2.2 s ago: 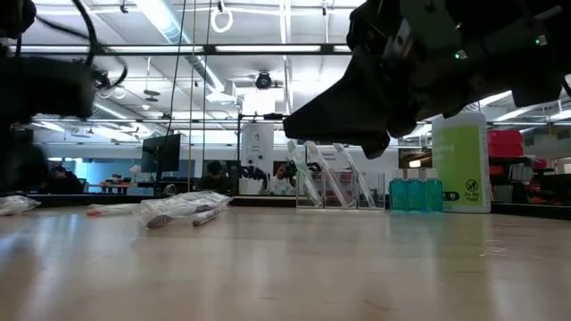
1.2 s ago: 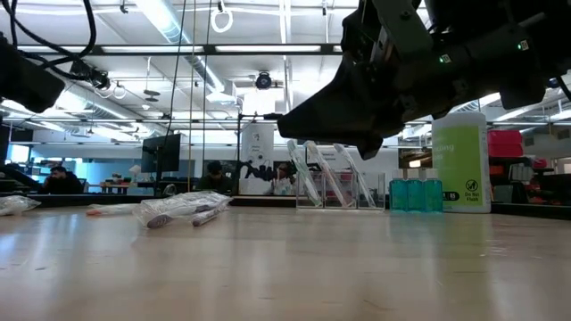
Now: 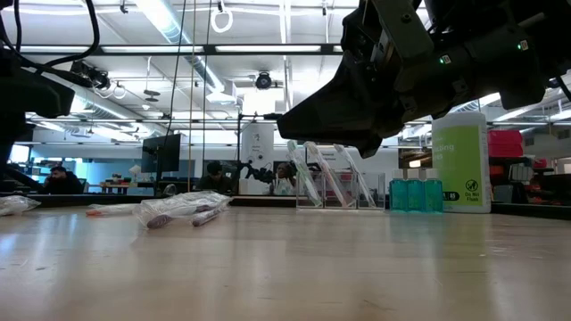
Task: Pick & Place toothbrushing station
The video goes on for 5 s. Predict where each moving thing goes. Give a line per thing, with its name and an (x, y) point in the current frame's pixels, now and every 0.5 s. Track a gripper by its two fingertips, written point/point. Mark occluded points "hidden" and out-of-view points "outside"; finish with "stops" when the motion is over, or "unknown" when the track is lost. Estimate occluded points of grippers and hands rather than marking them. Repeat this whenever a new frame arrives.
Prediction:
wrapped orange toothbrush: (9, 206) (9, 206) (9, 206) (14, 206) (73, 164) (132, 122) (168, 96) hidden hidden hidden (210, 32)
robot's left gripper: outside outside outside outside (10, 214)/(12, 214) (126, 142)/(126, 142) (229, 20)/(228, 18) outside outside outside outside
robot's right gripper: (281, 127)/(283, 134) (281, 129)/(282, 132) (281, 130)/(282, 131) (280, 127)/(282, 133) (281, 128)/(282, 131) (269, 109)/(273, 114) (257, 90)/(259, 107) outside outside outside outside

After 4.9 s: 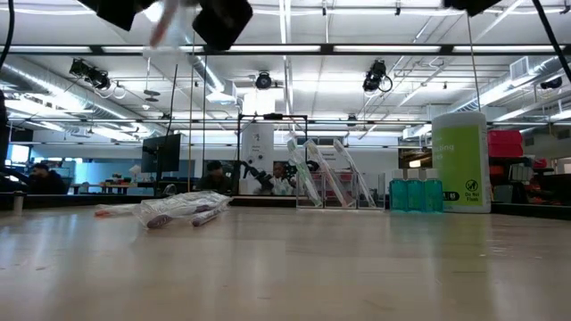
wrapped orange toothbrush: (168, 18) (327, 72) (336, 104) (334, 134) (332, 164) (332, 166) stops
wrapped dark purple toothbrush: (194, 202) (194, 202) (194, 202) (194, 202) (194, 202) (194, 202) (194, 202) (194, 202) (194, 202) (196, 202) (220, 189)
robot's left gripper: outside (241, 118)/(237, 106) (243, 71)/(247, 61) (250, 88)/(254, 83) (251, 89)/(255, 83) (251, 89)/(255, 83) (249, 92)/(254, 85) (187, 119)/(198, 115) (186, 183)/(200, 185) (203, 206)/(211, 207) (225, 192)/(226, 192)
robot's right gripper: outside (317, 28)/(318, 29) (355, 70)/(357, 71) (334, 107)/(336, 108) (328, 144)/(331, 145) (326, 137)/(339, 140) (314, 101)/(329, 107) (335, 142)/(345, 150) (283, 146)/(291, 149) (272, 141)/(277, 143) (280, 152)/(283, 153)

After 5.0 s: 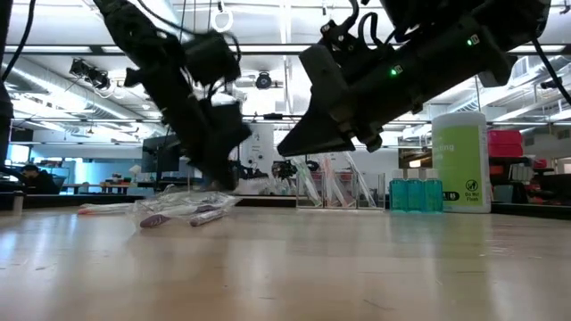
wrapped dark purple toothbrush: (221, 188) (272, 92) (287, 43) (286, 42) (311, 59) (361, 86) (367, 127) (366, 164) (364, 170) stops
robot's left gripper: (230, 187)/(231, 187) (297, 70)/(297, 70) outside outside (297, 0)/outside (263, 71)/(266, 59) (264, 96)/(268, 87) (263, 95)/(267, 86) (263, 95)/(268, 85) (263, 95)/(268, 85) (234, 114)/(239, 109)
robot's right gripper: (281, 152)/(283, 153) (296, 144)/(305, 152) (283, 20)/(291, 49) (281, 16)/(286, 28) (310, 55)/(311, 58) (366, 87)/(367, 88) (363, 131)/(365, 131) (359, 159)/(362, 160) (361, 159)/(372, 161) (339, 101)/(347, 108) (309, 112)/(313, 116)

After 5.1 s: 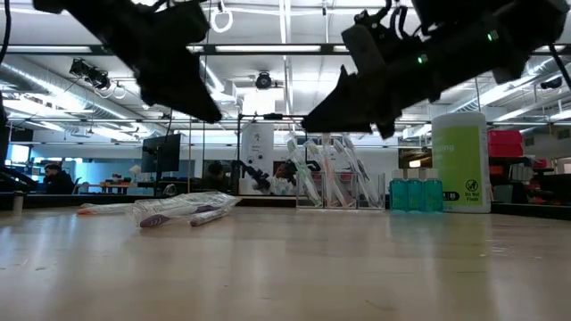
wrapped orange toothbrush: (123, 209) (123, 209) (123, 209) (123, 209) (121, 208) (169, 155) (227, 82) (251, 39) (249, 34) (254, 75) (272, 126)
robot's left gripper: (217, 120)/(222, 116) (141, 149)/(145, 153) (133, 189)/(139, 195) (150, 209)/(163, 209) (156, 212)/(158, 212) (209, 153)/(209, 153) (254, 58)/(254, 58) (286, 11)/(286, 11) (284, 3)/(284, 3) outside (253, 57)/(258, 48)
robot's right gripper: (303, 126)/(306, 129) (274, 138)/(275, 140) (260, 116)/(260, 118) (262, 119)/(263, 123) (263, 121)/(263, 121) (281, 167)/(282, 168) (273, 121)/(280, 128) (250, 33)/(264, 61) (246, 28)/(254, 39) (252, 57)/(254, 59) (293, 156)/(294, 158)

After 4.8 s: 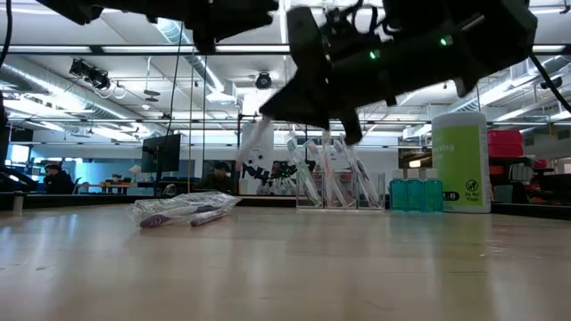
wrapped orange toothbrush: (260, 125) (289, 128) (318, 131) (340, 137) (334, 157) (334, 164) stops
robot's left gripper: (273, 17)/(277, 3) (234, 105)/(240, 99) (237, 136)/(243, 131) (243, 140)/(249, 136) (244, 141)/(249, 136) (244, 141)/(249, 136) (244, 141)/(249, 136) (241, 143)/(246, 139) (180, 161)/(185, 157) (173, 178)/(184, 170) (187, 204)/(202, 195)
robot's right gripper: (261, 110)/(264, 112) (343, 124)/(346, 125) (345, 90)/(347, 91) (336, 144)/(338, 145) (327, 169)/(332, 169) (326, 151)/(338, 153) (328, 107)/(342, 111) (305, 77)/(311, 82) (360, 93)/(362, 99) (369, 98)/(369, 99) (368, 97)/(369, 101)

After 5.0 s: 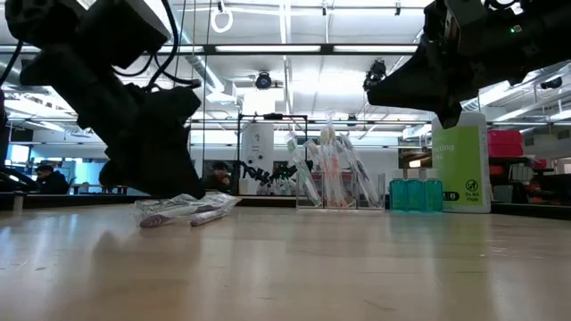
purple toothbrush in loose wrapper: (182, 210) (182, 210) (189, 175) (227, 117) (257, 69) (258, 59) (254, 70) (292, 101) (360, 105) (368, 118) (363, 143)
robot's left gripper: (187, 204)/(202, 195) (202, 198)/(206, 196) (220, 156)/(220, 156) (257, 82)/(257, 82) (266, 46)/(266, 46) (267, 31)/(267, 31) (267, 32)/(268, 31) (255, 62)/(263, 51) (254, 114)/(263, 105) (263, 110)/(272, 100) (264, 111)/(273, 100)
robot's right gripper: (368, 97)/(369, 101) (368, 98)/(369, 100) (368, 98)/(369, 100) (326, 127)/(331, 135) (243, 115)/(265, 137) (245, 37)/(260, 67) (248, 54)/(252, 59) (268, 104)/(269, 105) (362, 88)/(363, 88) (359, 123)/(360, 124) (350, 157)/(352, 157)

